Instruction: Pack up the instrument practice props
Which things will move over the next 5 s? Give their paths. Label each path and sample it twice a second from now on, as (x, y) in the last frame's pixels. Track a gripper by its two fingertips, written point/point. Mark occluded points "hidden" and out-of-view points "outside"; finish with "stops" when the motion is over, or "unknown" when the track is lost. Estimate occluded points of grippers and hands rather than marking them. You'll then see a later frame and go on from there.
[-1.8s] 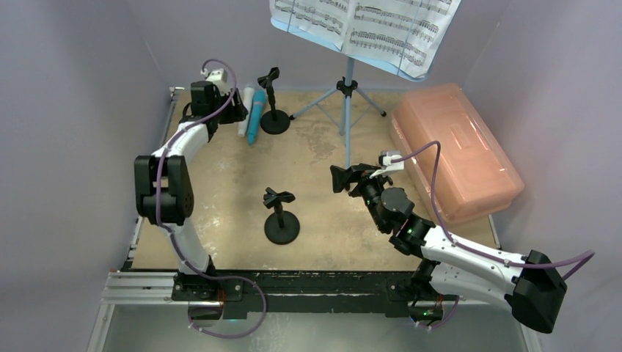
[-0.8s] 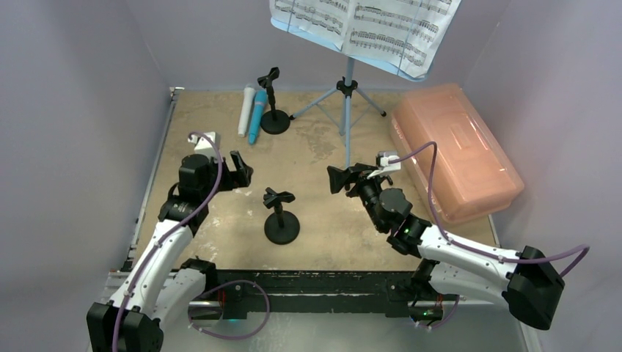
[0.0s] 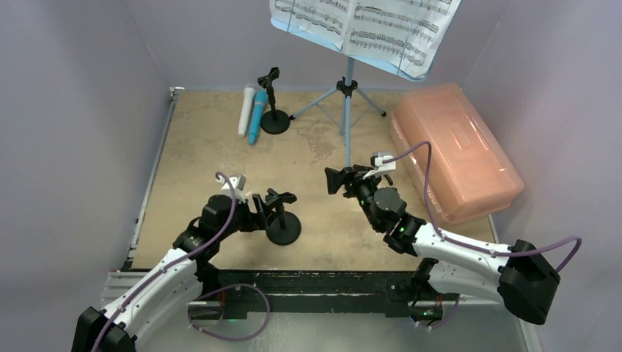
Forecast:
black desktop microphone stand: (282, 218) (293, 222) (301, 226) (300, 220) (290, 189) (282, 156) (280, 133) (274, 119) (271, 112) stops
black desktop microphone stand: (273, 103) (273, 103) (273, 103) (273, 103) (273, 103) (273, 103) (273, 103) (272, 97) (272, 91) stops
robot's left gripper: (257, 214)/(277, 214) (273, 211)/(289, 217) (293, 222)/(305, 236) (298, 211)/(305, 218) (292, 186)/(297, 190) (280, 146)/(286, 148) (278, 126)/(284, 128) (271, 116)/(276, 117) (269, 108)/(274, 109) (264, 111)/(275, 113) (255, 119)/(272, 122)

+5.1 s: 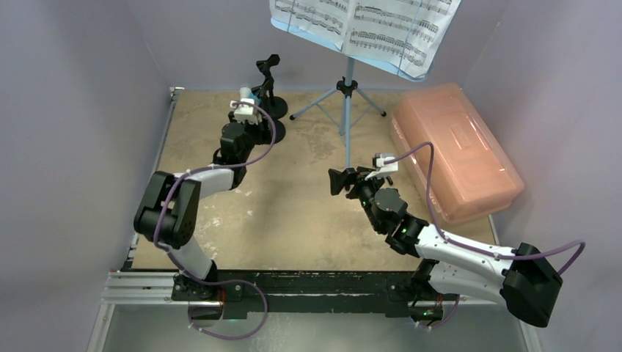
light blue tripod music stand: (358, 76) (358, 76) (358, 76) (358, 76) (371, 83) (373, 91) (345, 94) (336, 93) stops
white sheet music page: (311, 19) (311, 19) (311, 19) (311, 19) (322, 25) (321, 34) (291, 41) (281, 44) stops
white sheet music page: (400, 33) (400, 33) (400, 33) (400, 33) (418, 40) (425, 47) (401, 51) (391, 51) stops
robot's left gripper: (252, 120)/(272, 122) (232, 132)/(258, 128) (189, 142)/(225, 141) (191, 161)/(226, 160) (192, 161)/(226, 159) (192, 161)/(226, 159) (192, 160)/(226, 159) (200, 156)/(234, 160) (205, 129)/(240, 138) (193, 104)/(230, 116) (200, 69)/(237, 83)
robot's right gripper: (330, 168)/(357, 166) (326, 160)/(355, 157) (339, 133)/(368, 134) (344, 128)/(356, 128) (354, 138)/(356, 138) (355, 155)/(358, 154) (336, 167)/(339, 166) (331, 171)/(349, 160) (339, 170)/(360, 157) (315, 197)/(324, 167) (281, 163)/(295, 131)

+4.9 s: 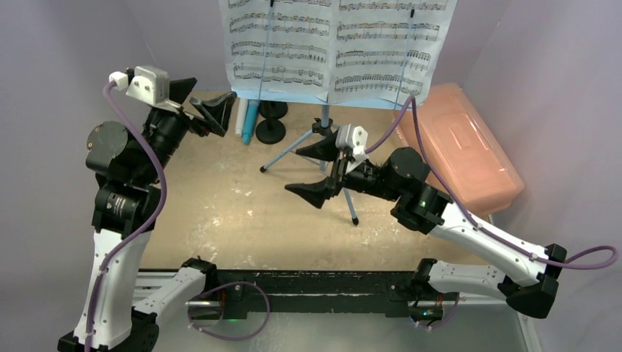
white sheet music page: (279, 45) (279, 45) (279, 45) (279, 45) (274, 44) (253, 43) (210, 44) (189, 47) (187, 52) (183, 55) (182, 58)
robot's left gripper: (197, 77)/(235, 90) (201, 40)/(238, 56) (198, 25)/(234, 42) (213, 26)/(240, 41) (230, 33)/(234, 35) (215, 29)/(217, 30) (163, 31)/(166, 31) (131, 42)/(133, 42) (119, 46)/(122, 46) (118, 49)/(120, 49) (124, 53)/(127, 53)
robot's right gripper: (286, 183)/(296, 150) (268, 90)/(290, 71) (251, 62)/(265, 55) (250, 60)/(256, 57) (254, 58)/(255, 58) (254, 58)/(255, 58) (252, 57)/(253, 57) (252, 56)/(253, 56) (255, 56)/(255, 56) (255, 57)/(257, 56) (259, 70)/(273, 64)

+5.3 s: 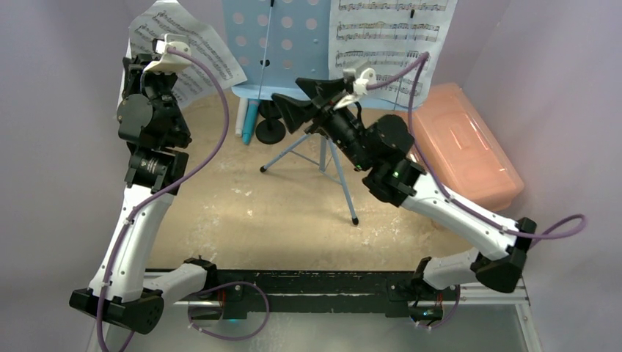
white sheet music page: (183, 58) (188, 77) (200, 122) (202, 145) (204, 134) (201, 125) (200, 127) stops
robot's left gripper: (124, 55)/(127, 56) (139, 72)/(141, 72) (162, 130)/(163, 130) (181, 152)/(182, 152) (179, 128)/(180, 128) (185, 135)/(186, 135) (176, 134)/(180, 134) (165, 128)/(175, 128) (173, 124)/(199, 120) (201, 131)/(227, 130) (202, 137)/(228, 137)
robot's right gripper: (274, 91)/(296, 77) (306, 167)/(329, 139) (327, 189)/(349, 166) (332, 184)/(354, 164) stops

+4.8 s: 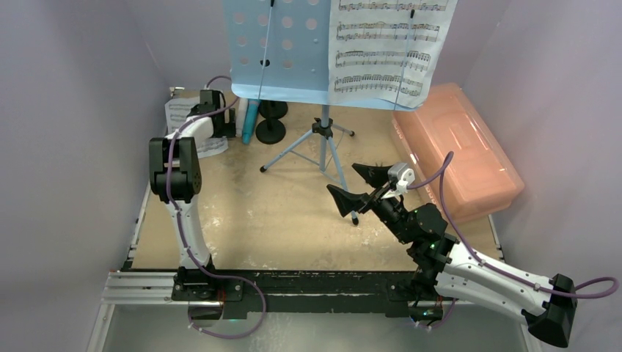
robot's left gripper: (203, 136)/(229, 135) (195, 140)/(221, 140) (191, 139)/(218, 140) (168, 112)/(202, 107) (163, 119)/(201, 114) (205, 109)/(234, 121) (226, 87)/(244, 103) (244, 68)/(256, 86) (301, 75)/(314, 89) (326, 76)/(348, 90) (330, 71)/(353, 82)
robot's right gripper: (329, 183)/(352, 163) (332, 182)/(355, 162) (333, 183)/(357, 163) (334, 174)/(359, 154) (341, 169)/(369, 151) (356, 146)/(388, 131) (349, 127)/(384, 114) (363, 102)/(401, 96) (390, 86)/(424, 85) (389, 79)/(411, 78) (393, 68)/(400, 68)

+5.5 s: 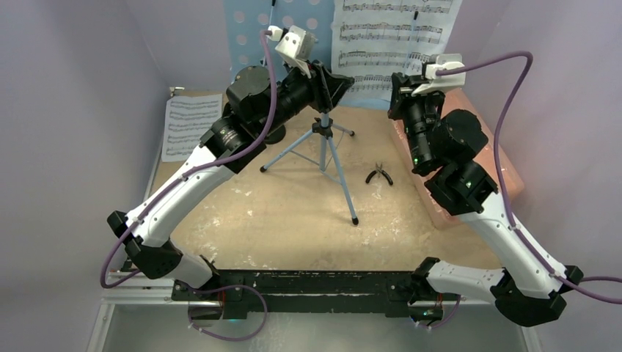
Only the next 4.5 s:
white sheet music page: (392, 51) (386, 49) (353, 46) (296, 73) (231, 131) (230, 134) (226, 145) (215, 176) (214, 164) (212, 128)
robot's left gripper: (344, 73)/(353, 77) (343, 71)/(344, 72) (299, 57)/(300, 57) (227, 56)/(228, 57) (166, 75)/(168, 75) (157, 103)/(159, 103) (173, 138)/(175, 138) (187, 169)/(188, 170) (173, 164)/(174, 164) (183, 138)/(183, 137)
robot's right gripper: (396, 71)/(396, 71) (396, 74)/(397, 74) (397, 74)/(397, 74) (397, 74)/(398, 74) (394, 76)/(400, 76) (378, 95)/(418, 91) (371, 121)/(405, 113) (362, 127)/(395, 115) (349, 138)/(377, 121) (326, 176)/(347, 158)

